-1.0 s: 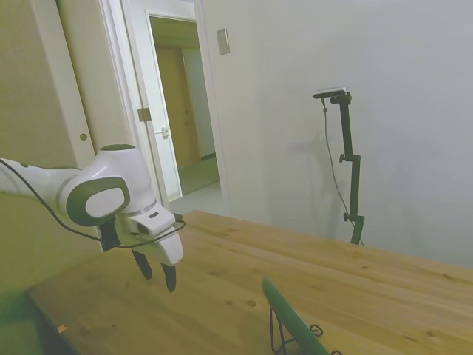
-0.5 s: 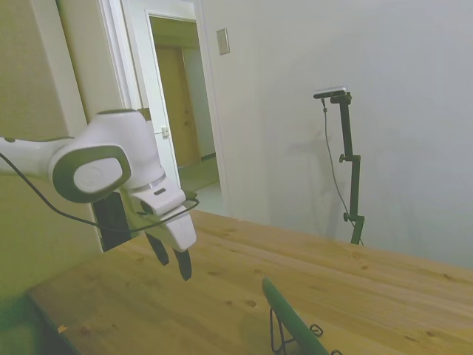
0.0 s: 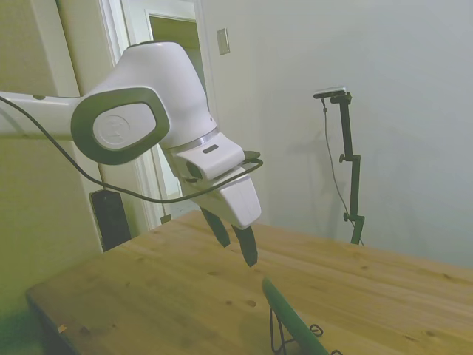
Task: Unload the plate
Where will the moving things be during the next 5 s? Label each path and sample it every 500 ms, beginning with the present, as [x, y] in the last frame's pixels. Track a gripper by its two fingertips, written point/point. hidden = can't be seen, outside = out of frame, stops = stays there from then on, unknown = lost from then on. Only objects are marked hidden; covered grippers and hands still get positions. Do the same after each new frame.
gripper: [253, 260]/[229, 243] [277, 264]/[237, 247] [336, 273]/[285, 258] [311, 291]/[269, 272] [301, 293]/[260, 270] [290, 285]/[251, 262] [290, 296]/[252, 270] [289, 300]/[253, 273] [278, 293]/[250, 273] [270, 289]/[258, 280] [266, 285]/[265, 285]

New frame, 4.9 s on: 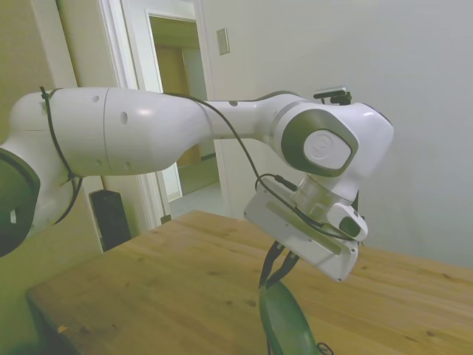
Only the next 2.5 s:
green plate: [289, 331] [305, 300] [320, 268] [343, 263] [363, 285] [366, 292]
gripper: [266, 286]/[265, 285] [271, 263]/[271, 263] [297, 218]/[297, 218] [319, 235]/[319, 235] [345, 258]/[345, 258] [346, 255]/[346, 255]

